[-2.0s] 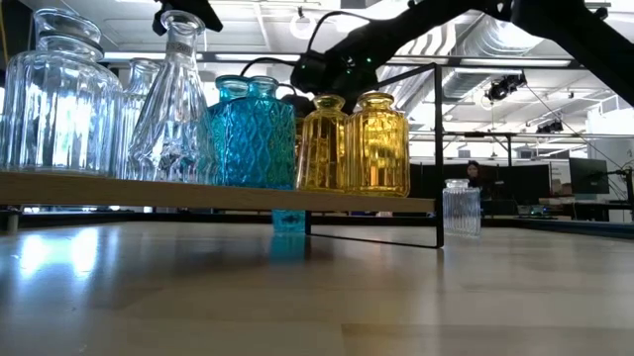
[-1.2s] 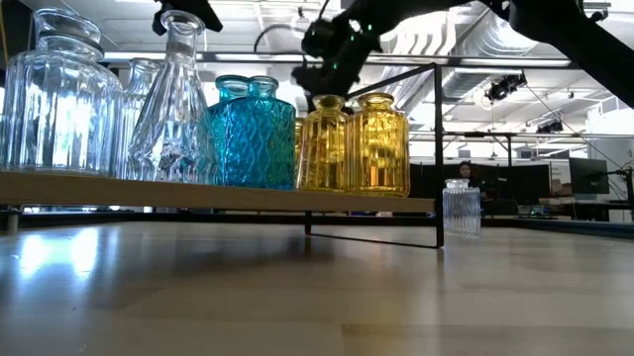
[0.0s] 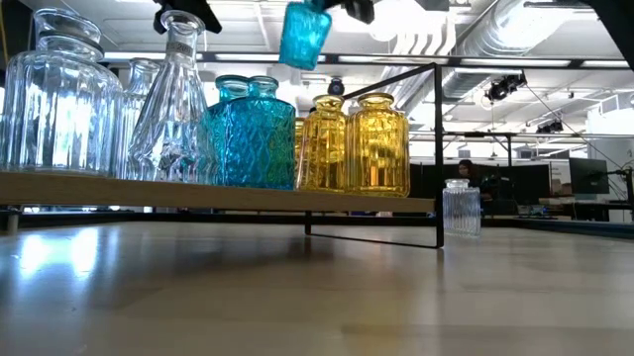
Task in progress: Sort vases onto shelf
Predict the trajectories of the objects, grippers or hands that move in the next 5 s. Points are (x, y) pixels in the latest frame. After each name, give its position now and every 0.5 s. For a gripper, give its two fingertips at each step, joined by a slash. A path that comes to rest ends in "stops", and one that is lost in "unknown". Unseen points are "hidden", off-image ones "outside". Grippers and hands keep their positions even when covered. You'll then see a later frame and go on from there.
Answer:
blue embossed glass vase: (305, 33) (285, 0) (292, 22) (299, 44) (305, 67) (307, 88) (310, 106) (308, 118) (302, 124) stops
robot's left gripper: (220, 15)/(220, 15) (219, 16)/(219, 16) (208, 20)/(208, 20) (209, 12)/(209, 12) (209, 7)/(209, 7) stops
robot's right gripper: (314, 5)/(314, 5) outside outside outside (313, 20)/(313, 20) (311, 46)/(311, 46) (313, 56)/(313, 56) (310, 72)/(310, 72) (306, 76)/(309, 78) (300, 72)/(313, 83) (304, 34)/(316, 46)

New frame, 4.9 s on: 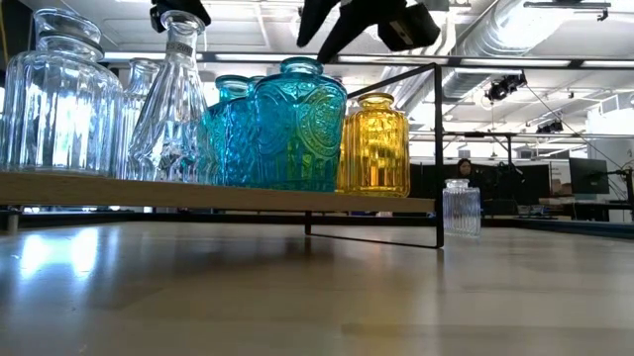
robot's left gripper: (208, 6)/(208, 6) (207, 1)/(207, 1) outside outside outside outside outside outside outside outside outside
robot's right gripper: (302, 47)/(314, 59) outside (446, 35)/(452, 38) (457, 35)/(463, 38) (431, 79)/(436, 82) (445, 128)/(448, 130) (438, 118)/(442, 121) (465, 136)/(468, 140) (505, 132)/(509, 138) (470, 171)/(474, 175) (455, 177)/(459, 180)

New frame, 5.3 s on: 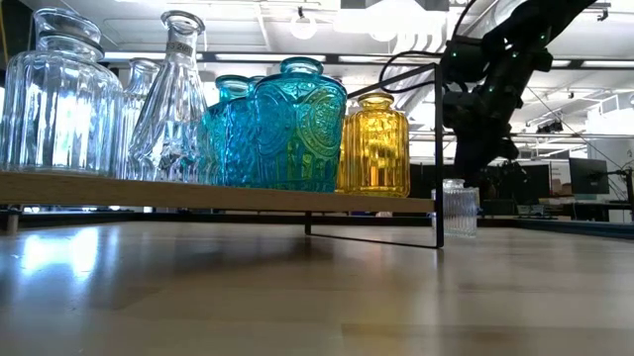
clear ribbed oval vase: (455, 208) (455, 208) (453, 207) (450, 176) (453, 101) (455, 42) hidden hidden hidden (160, 13) (195, 51)
robot's right gripper: (453, 178)/(457, 181) (450, 176)/(458, 184) (448, 196)/(456, 201) (471, 192)/(471, 193) (476, 124)/(476, 124) (469, 14)/(469, 15) outside outside outside outside (223, 22)/(223, 22)

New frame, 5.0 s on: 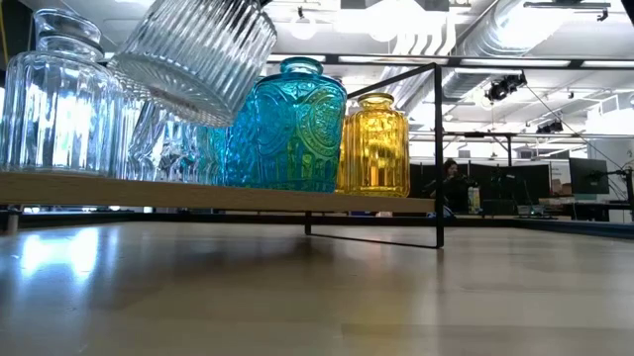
clear ribbed oval vase: (195, 51) (186, 76) (188, 97) (186, 108) (186, 112) (187, 116) (189, 120) stops
robot's right gripper: (223, 22)/(223, 22) (209, 43)/(209, 43) (205, 65)/(205, 65) (206, 70)/(205, 70) (196, 62)/(191, 61) (187, 23)/(183, 24) (201, 29)/(201, 29) (196, 34)/(196, 34) (197, 64)/(197, 64) (197, 55)/(197, 55) (192, 55)/(192, 55)

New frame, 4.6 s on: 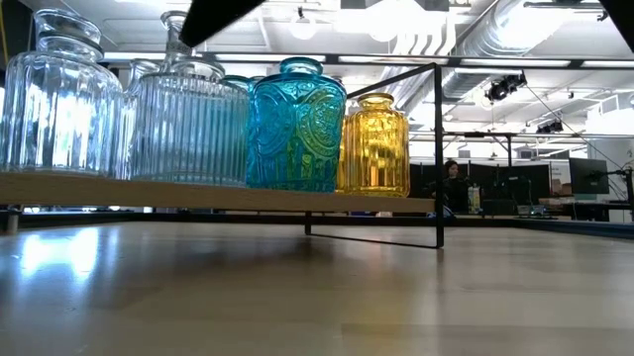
clear ribbed oval vase: (190, 124) (190, 123) (185, 118) (172, 111) (162, 109) (165, 110) (174, 113) (169, 115) (167, 115) (162, 112) (148, 107)
robot's right gripper: (192, 44)/(192, 44) (195, 57)/(195, 57) (197, 75)/(197, 75) (172, 50)/(172, 50) (156, 39)/(156, 39) (175, 52)/(175, 52) (190, 33)/(190, 33) (185, 42)/(185, 42) (172, 37)/(172, 37) (165, 52)/(165, 52) (142, 31)/(142, 31)

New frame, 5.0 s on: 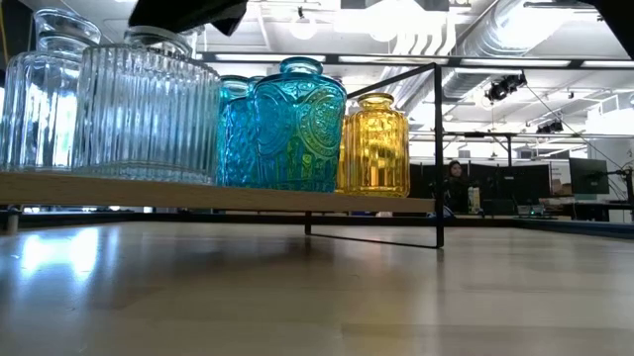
clear ribbed oval vase: (148, 107) (148, 107) (156, 107) (154, 103) (122, 96) (121, 100) stops
clear wide paneled jar vase: (62, 105) (62, 105) (62, 105) (62, 105) (43, 100) stops
clear conical glass vase: (174, 104) (174, 104) (174, 104) (174, 104) (161, 102) stops
robot's right gripper: (142, 31)/(142, 31) (128, 17)/(128, 17) (151, 41)/(151, 41) (148, 33)/(148, 33) (115, 25)/(115, 25) (118, 32)/(118, 32) (176, 34)/(176, 34) (255, 31)/(255, 31) outside (294, 27)/(294, 27) (193, 80)/(193, 80)

